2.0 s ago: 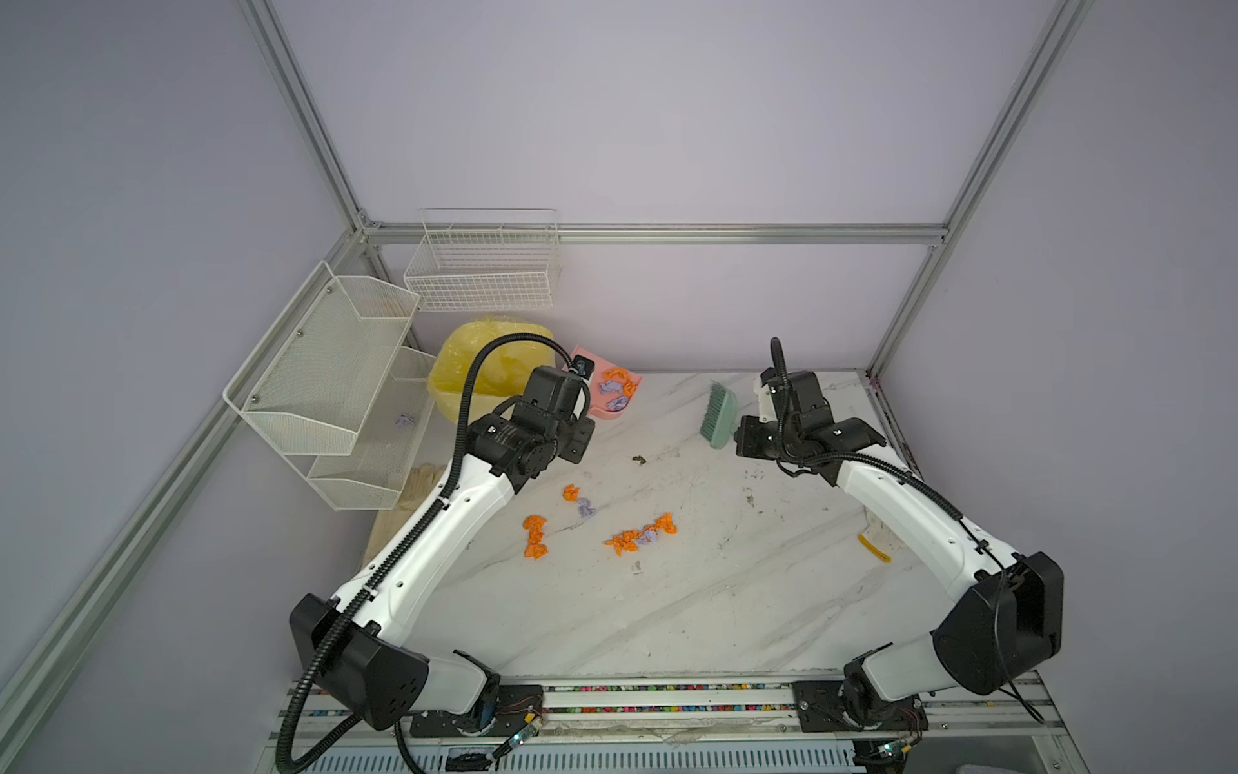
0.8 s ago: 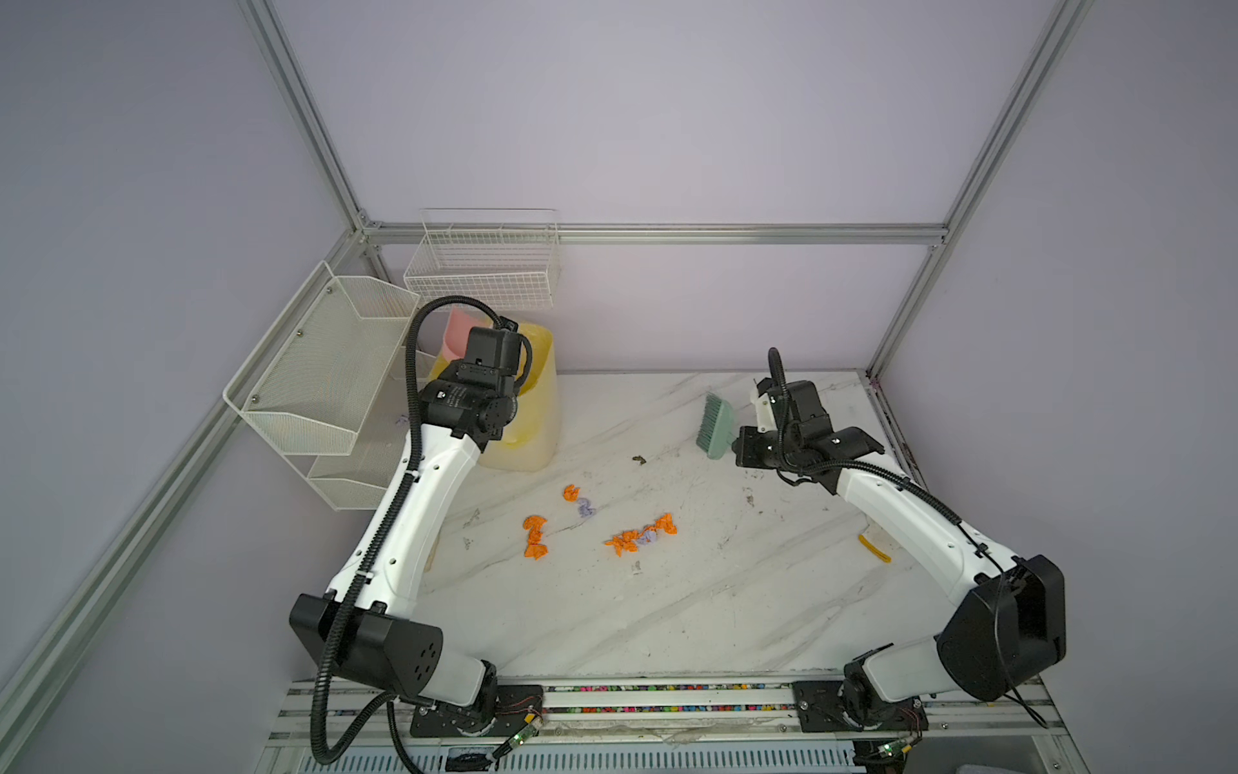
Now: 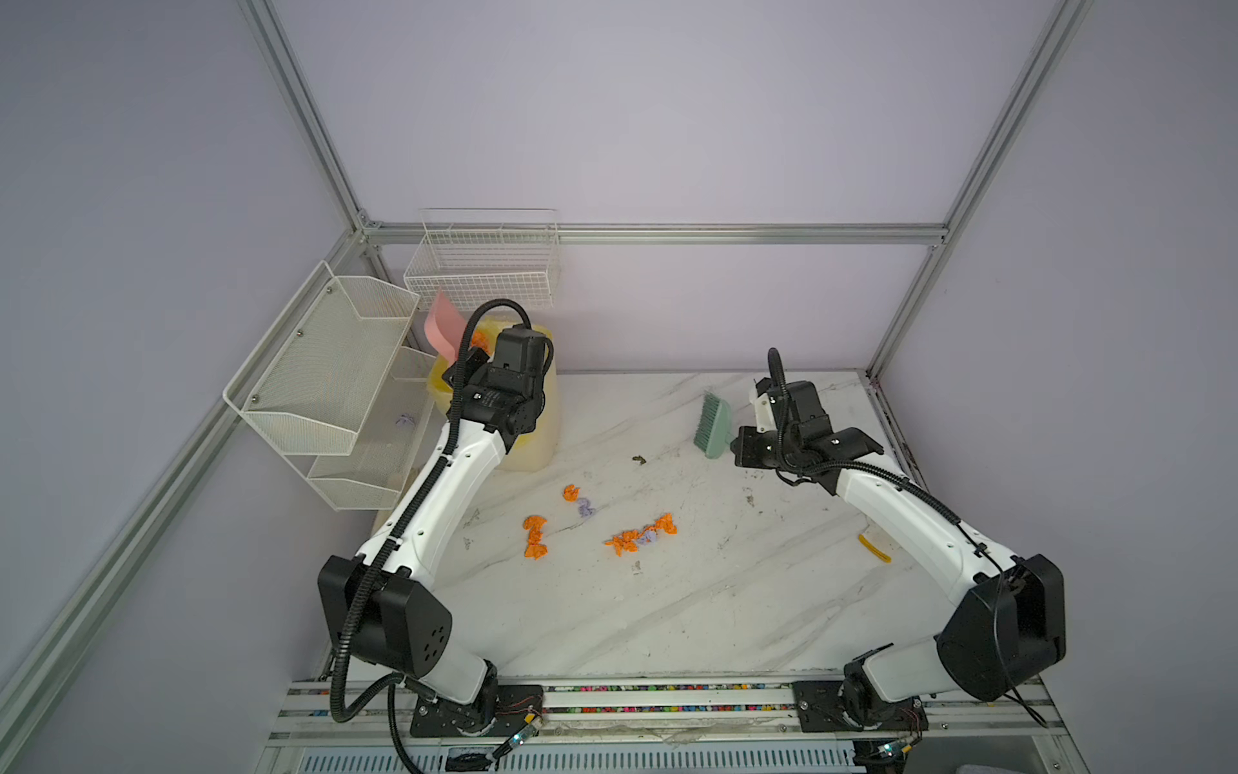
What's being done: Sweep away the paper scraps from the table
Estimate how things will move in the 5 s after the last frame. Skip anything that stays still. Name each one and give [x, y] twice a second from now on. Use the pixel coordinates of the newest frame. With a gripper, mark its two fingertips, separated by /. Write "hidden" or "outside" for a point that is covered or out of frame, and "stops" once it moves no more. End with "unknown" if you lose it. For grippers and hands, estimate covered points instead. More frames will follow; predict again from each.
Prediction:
pink dustpan: [449, 335] [476, 350] [477, 334] [476, 316] [533, 331] [616, 367] [652, 433] [663, 459] stops
robot's left gripper: [452, 368]/[453, 369] [474, 376]/[475, 377] [470, 372]/[471, 373] [470, 367]/[470, 368] [496, 354]/[497, 354] [582, 404]/[583, 404] [623, 449]/[624, 449] [633, 483]/[634, 483] [623, 488]/[633, 493] [624, 501]/[626, 501] [622, 498]/[623, 499]

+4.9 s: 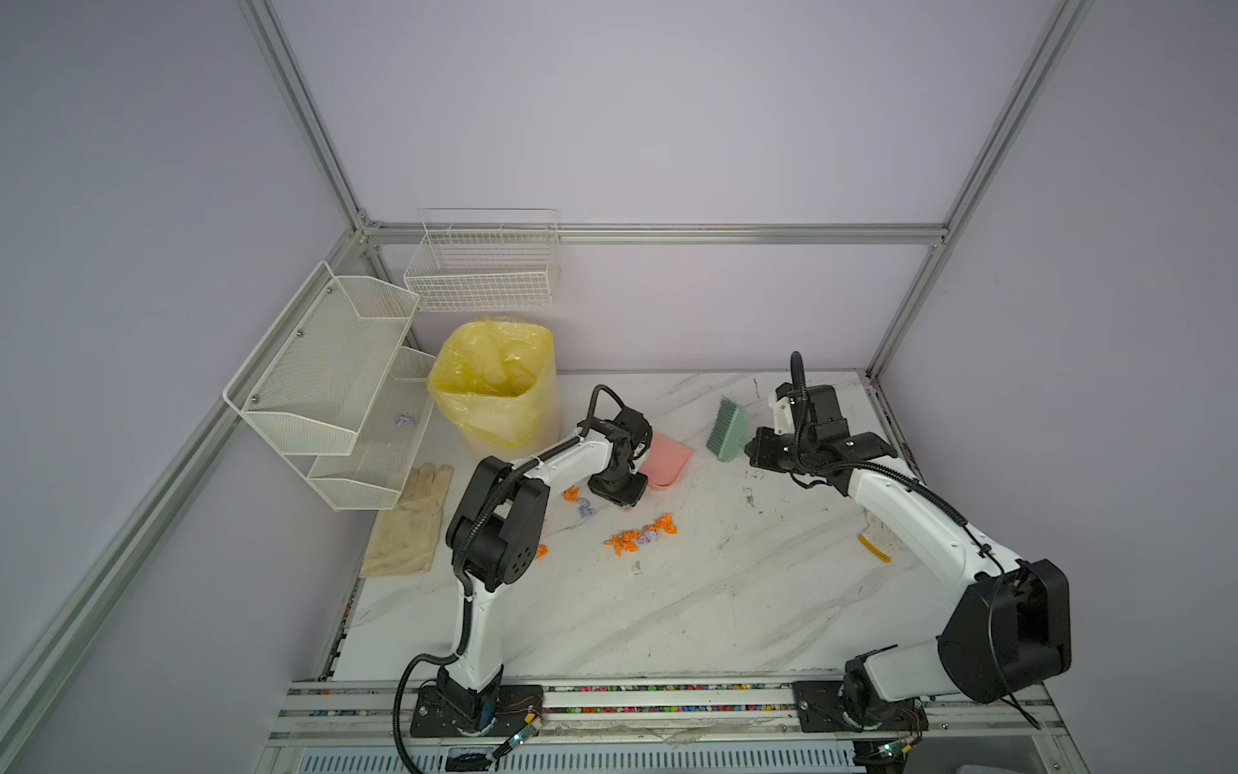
pink dustpan: [660, 462] [646, 461] [619, 451] [601, 450] [587, 452] [586, 450] [589, 447] [611, 459] [633, 486] [638, 514] [638, 530]
green hand brush: [733, 432] [727, 449] [726, 452] [695, 476] [653, 507] [630, 536] [633, 537] [674, 518] [727, 478] [753, 457] [754, 466]
orange and purple paper scraps: [640, 534] [640, 534] [640, 534] [640, 534] [640, 534] [640, 534] [648, 529] [682, 523] [701, 518] stops
robot's left gripper: [625, 501]/[626, 501] [606, 495]/[607, 495] [572, 485]/[574, 485] [554, 506]/[555, 507] [547, 498]/[548, 498] [548, 495]/[549, 495] [552, 494]/[553, 494] [562, 500]/[563, 501] [585, 522]/[586, 523] [583, 549]/[584, 550] [586, 557]/[587, 558]
robot's right gripper: [747, 449]/[751, 450] [742, 462]/[746, 463] [744, 467]/[748, 468] [716, 475]/[720, 475] [675, 515]/[679, 515] [654, 538]/[658, 538] [657, 539]/[662, 539] [704, 517]/[708, 517] [742, 469]/[747, 470] [769, 469]/[774, 469] [768, 477]/[773, 477]

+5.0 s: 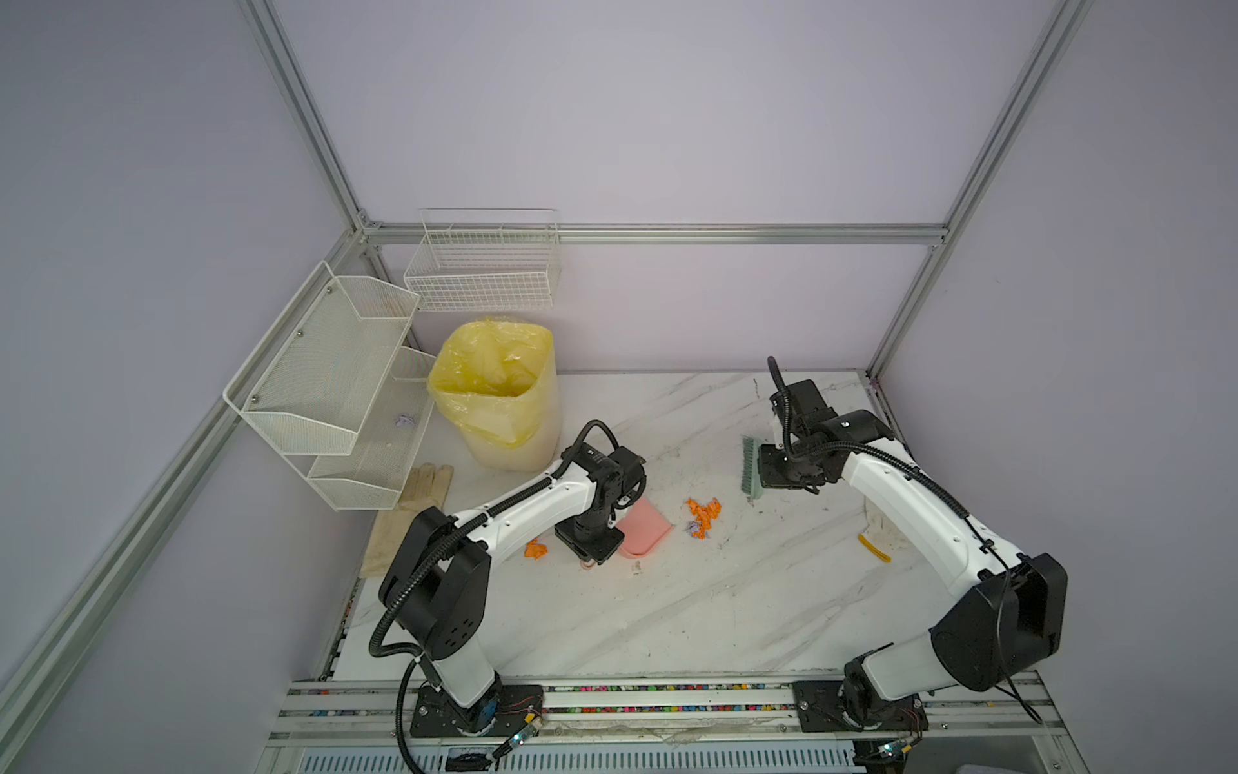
pink dustpan: [638, 530] [634, 536] [648, 550] [661, 554] [665, 552] [667, 545] [668, 522] [666, 482] [663, 442] [654, 401] [633, 368]
green hand brush: [754, 466] [752, 466] [749, 470] [745, 480] [707, 497] [680, 498] [689, 477] [710, 464] [730, 451] stops
orange and purple paper scraps: [702, 517] [702, 517] [702, 517] [702, 517] [680, 537] [665, 547] [667, 526] [667, 488] [667, 449] [661, 408] [638, 374]
robot's left gripper: [586, 557]/[587, 558] [583, 564]/[584, 564] [594, 577]/[596, 578] [611, 585]/[612, 586] [616, 577]/[617, 578] [618, 574]/[619, 574] [620, 559]/[621, 560] [628, 537]/[629, 537] [624, 503]/[625, 503] [619, 446]/[620, 446] [598, 423]/[599, 423]
robot's right gripper: [768, 477]/[773, 477] [765, 476]/[771, 476] [761, 478]/[767, 478] [758, 490]/[763, 490] [718, 507]/[723, 506] [693, 515]/[698, 514] [714, 484]/[719, 484] [747, 461]/[752, 462] [760, 450]/[765, 451] [751, 460]/[756, 461] [750, 471]/[755, 473]

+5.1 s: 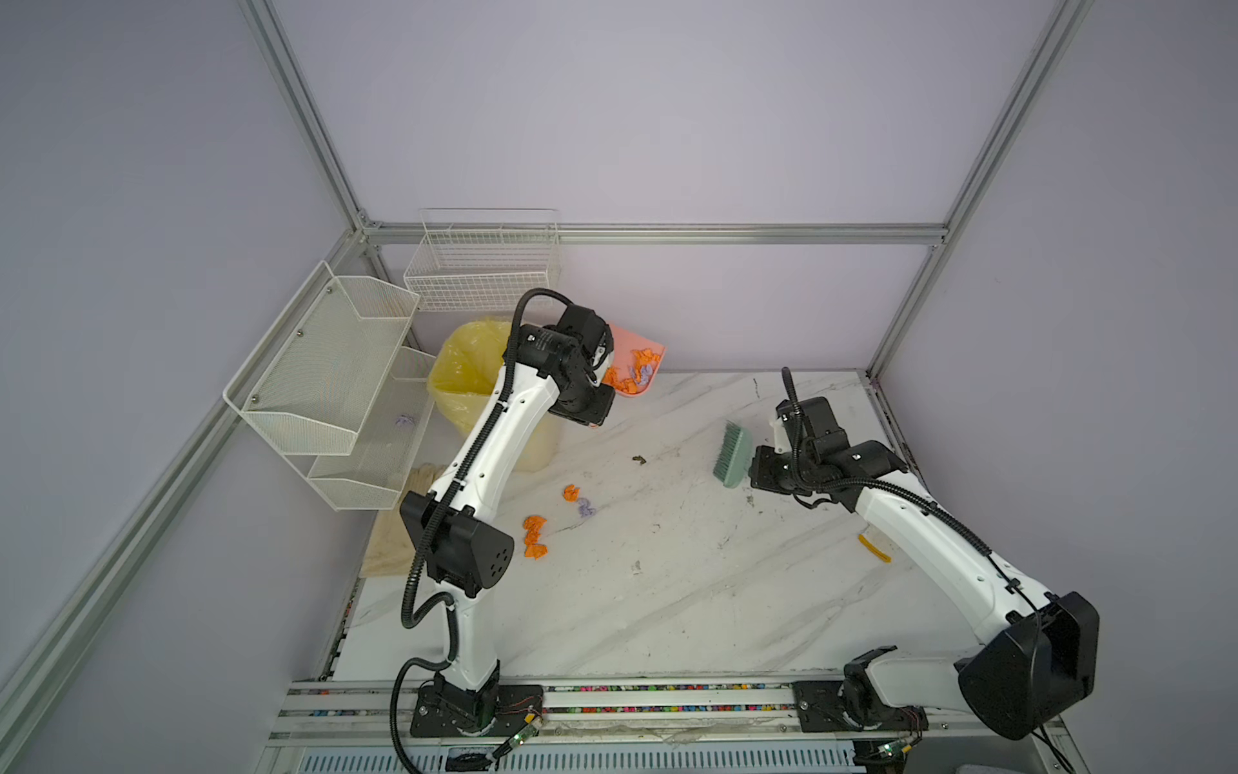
pink dustpan: [629, 364] [571, 339] [514, 315] [484, 320] [448, 321] [450, 330] [470, 330] [513, 344] [553, 358] stops
green hand brush: [739, 457] [736, 458] [734, 460] [731, 462] [730, 462] [729, 458] [725, 454] [702, 449] [629, 461] [571, 491] [556, 514]
orange and purple paper scraps: [632, 370] [582, 346] [532, 322] [505, 325] hidden hidden hidden hidden hidden hidden hidden
robot's left gripper: [592, 416]/[593, 416] [558, 393]/[560, 394] [499, 377]/[500, 377] [465, 390]/[466, 390] [427, 393]/[429, 393] [425, 383]/[427, 384] [444, 395]/[445, 396] [486, 412]/[487, 413] [531, 425]/[532, 425] stops
robot's right gripper: [750, 472]/[755, 473] [748, 474]/[752, 475] [746, 475]/[751, 476] [743, 477]/[747, 479] [742, 477]/[747, 478] [741, 473]/[746, 474] [740, 469]/[744, 470] [719, 464]/[724, 465] [651, 473]/[655, 473] [594, 500]/[598, 500] [565, 527]/[569, 527]

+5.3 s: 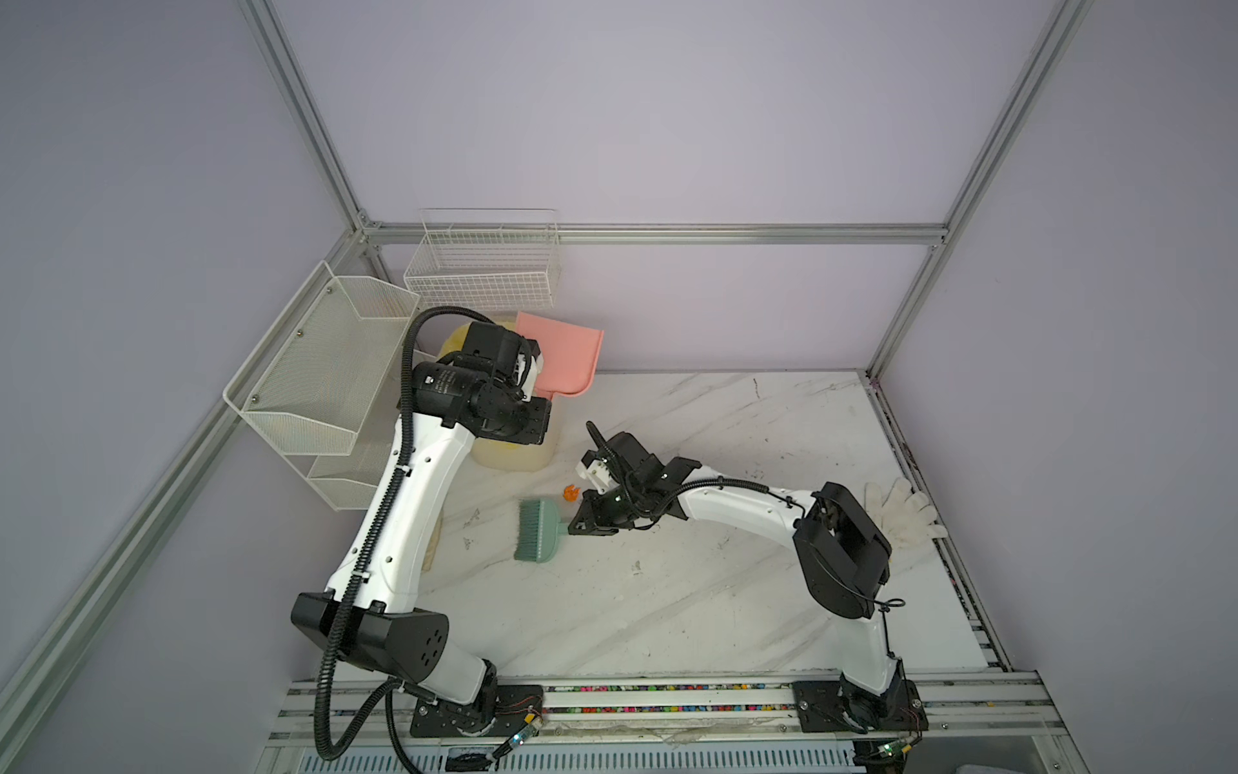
pink dustpan: [557, 358] [560, 372] [558, 385] [592, 428] [616, 476] [630, 517] [633, 534] stops
green hand brush: [547, 528] [621, 498] [644, 464] [694, 410] [696, 401] [686, 402] [680, 417] [673, 436] [667, 454] [664, 465] [666, 472]
small orange paper scrap: [571, 493] [637, 446] [671, 426] [673, 426] [673, 426] [673, 426] hidden hidden hidden hidden hidden
robot's left gripper: [535, 426]/[537, 426] [536, 435]/[538, 436] [534, 449]/[535, 449] [562, 488]/[564, 488] [579, 535]/[580, 536] [589, 558]/[590, 559] [588, 570]/[589, 571] stops
robot's right gripper: [569, 532]/[573, 532] [647, 500]/[650, 501] [665, 473]/[669, 474] [708, 409]/[712, 409] [727, 406]/[731, 405] [691, 403]/[695, 400] [693, 415]/[696, 411] [687, 429]/[689, 425] [679, 445]/[681, 441] [674, 459]/[677, 455] [675, 466]/[677, 462]

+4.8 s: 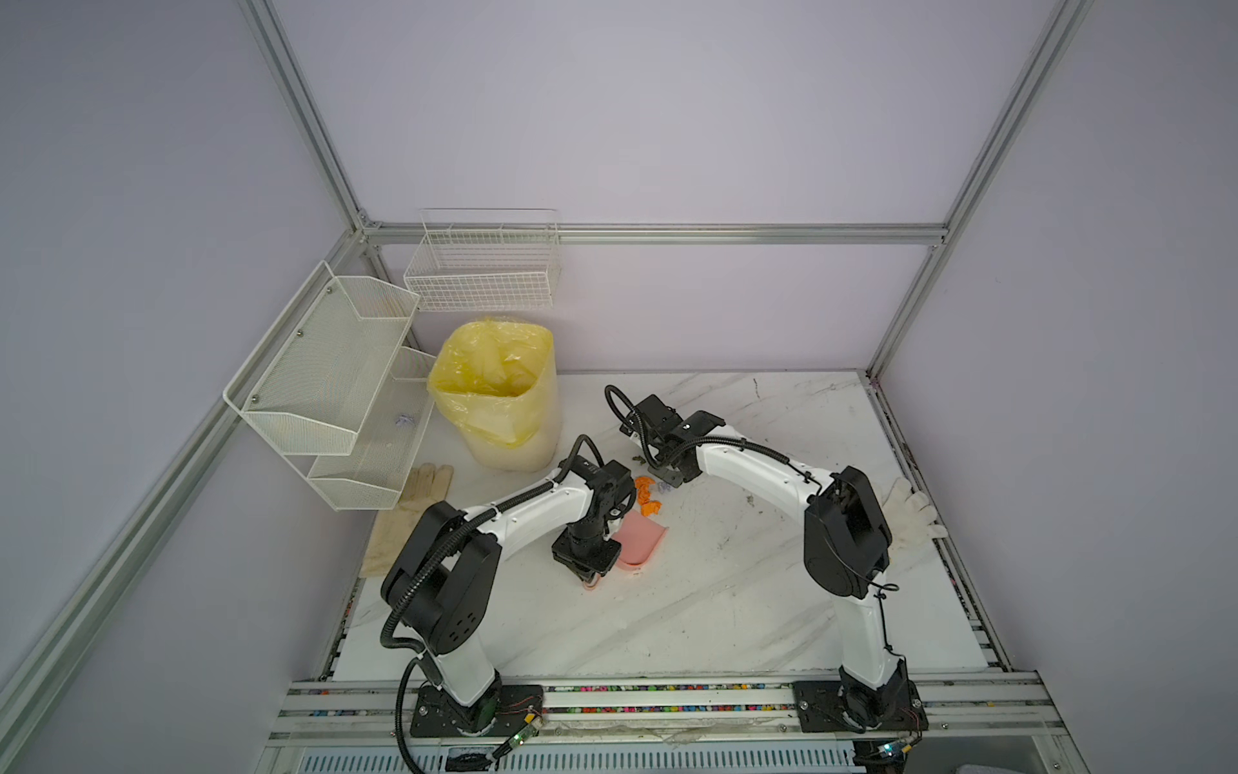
pink dustpan: [632, 544] [631, 542] [628, 536] [624, 535] [619, 536] [620, 533] [630, 513] [642, 486] [646, 445] [620, 412] [598, 387]
green hand brush: [665, 466] [667, 480] [657, 490] [645, 501] [635, 508] [641, 493] [670, 437] [694, 437] [719, 434] stops
long orange paper scrap: [646, 497] [646, 497] [643, 504] [632, 524] [619, 545] [620, 541] [624, 524] [634, 499] [637, 458] [613, 427] [590, 401]
small orange paper scrap: hidden hidden hidden hidden hidden [629, 546] [634, 529] [644, 505] [649, 464] [623, 433] [600, 406]
purple paper scrap: [665, 486] hidden hidden hidden [632, 536] [633, 534] [638, 517] [651, 492] [656, 450] [631, 418] [606, 391]
robot's left gripper: [587, 581]/[588, 581] [586, 579]/[587, 579] [584, 577]/[585, 577] [583, 577]/[584, 578] [579, 577]/[580, 577] [581, 574]/[582, 574] [589, 555]/[591, 555] [602, 533]/[603, 533] [610, 493]/[611, 493] [581, 462]/[582, 462] [556, 433]/[557, 433]
robot's right gripper: [673, 462]/[676, 457] [674, 475]/[677, 471] [658, 490]/[661, 485] [653, 504]/[656, 500] [648, 520]/[652, 516] [659, 506]/[662, 502] [691, 455]/[695, 453] [717, 455]/[722, 454] [733, 458]/[738, 458] stops

